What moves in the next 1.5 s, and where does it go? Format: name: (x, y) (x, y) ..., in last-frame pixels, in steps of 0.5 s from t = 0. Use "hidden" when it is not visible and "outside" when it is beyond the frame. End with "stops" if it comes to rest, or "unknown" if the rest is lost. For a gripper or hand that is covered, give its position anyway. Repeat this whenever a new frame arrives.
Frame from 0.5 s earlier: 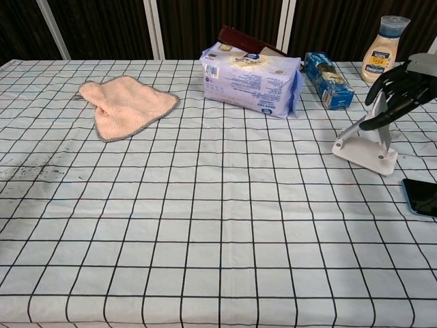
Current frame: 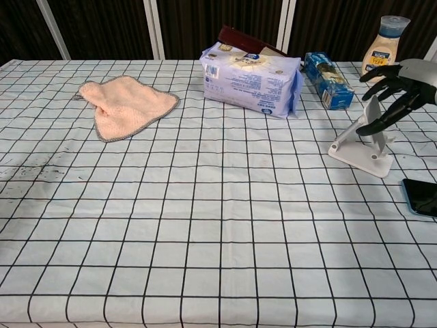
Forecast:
robot's right hand: (367, 103) (415, 92) outside outside

